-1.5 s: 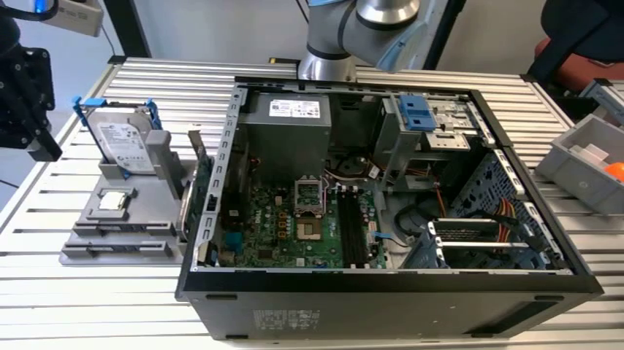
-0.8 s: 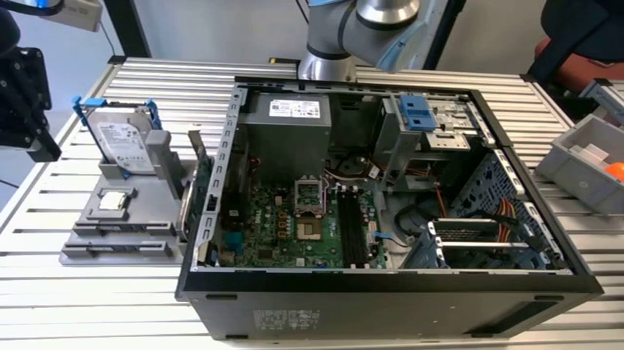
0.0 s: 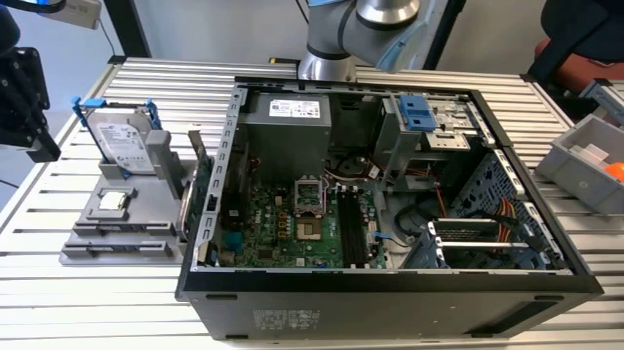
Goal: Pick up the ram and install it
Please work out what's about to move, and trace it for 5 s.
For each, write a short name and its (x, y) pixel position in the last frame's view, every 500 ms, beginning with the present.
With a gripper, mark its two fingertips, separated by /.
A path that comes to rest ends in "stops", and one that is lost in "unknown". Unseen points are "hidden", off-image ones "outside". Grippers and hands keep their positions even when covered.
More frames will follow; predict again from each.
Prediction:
gripper: (49, 157)/(49, 157) (48, 157)/(48, 157) (49, 121)/(33, 181) (48, 121)/(34, 181) (51, 121)/(32, 181) (58, 124)/(31, 184) (60, 124)/(30, 185) (60, 124)/(30, 185) (64, 126)/(34, 186) (69, 127)/(38, 187) (72, 130)/(41, 189)

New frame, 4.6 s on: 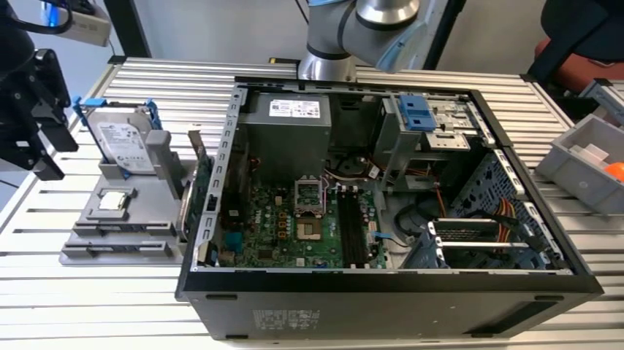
gripper: (70, 128)/(39, 187) (73, 131)/(42, 190) (75, 134)/(46, 193) (78, 137)/(49, 196) (78, 139)/(50, 197) (79, 139)/(50, 197) (81, 141)/(52, 199) (84, 144)/(55, 202) (86, 147)/(59, 205) (89, 150)/(61, 208) (92, 153)/(64, 209)

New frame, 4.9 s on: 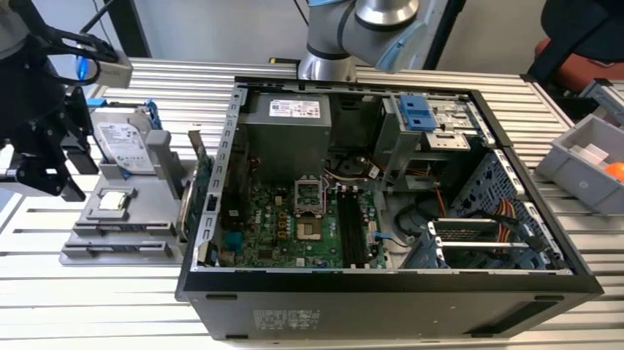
gripper: (91, 152)/(63, 209) (94, 153)/(66, 210) (97, 155)/(70, 211) (99, 157)/(72, 212) (101, 158)/(75, 213) (104, 159)/(78, 213) (107, 161)/(82, 214) (109, 162)/(85, 214) (112, 163)/(88, 214) (114, 165)/(91, 215) (116, 167)/(93, 218)

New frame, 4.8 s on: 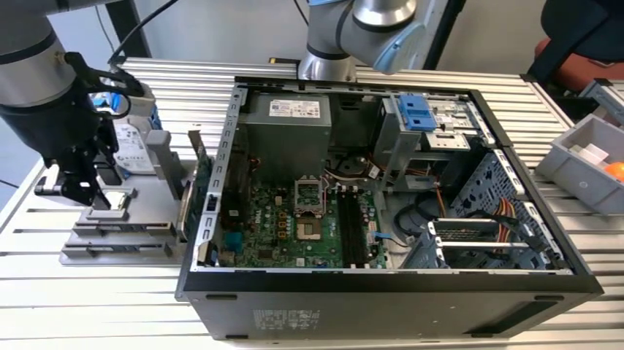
gripper: (115, 166)/(92, 217) (116, 169)/(93, 219) (115, 176)/(92, 227) (111, 187)/(87, 241) (111, 194)/(87, 249) (113, 199)/(89, 255) (114, 205)/(91, 260) (117, 209)/(94, 264) (119, 212)/(97, 267) (121, 215)/(100, 270) (123, 219)/(102, 273)

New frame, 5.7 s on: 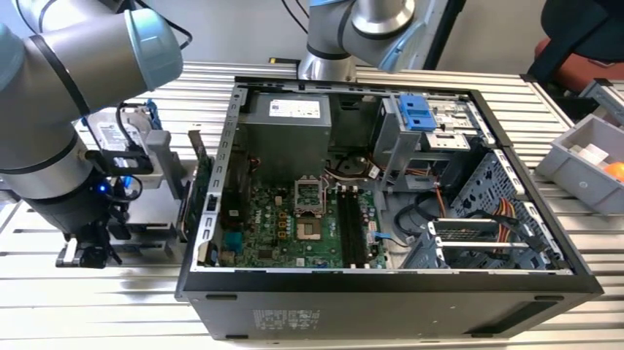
gripper: (125, 222)/(105, 275) (124, 225)/(106, 273) (119, 251)/(119, 251) (119, 251)/(119, 251) (119, 251)/(119, 251) (119, 251)/(119, 251) (120, 251)/(120, 251) (119, 250)/(119, 250) (116, 247)/(116, 247) (114, 245)/(114, 245) (113, 243)/(113, 243)

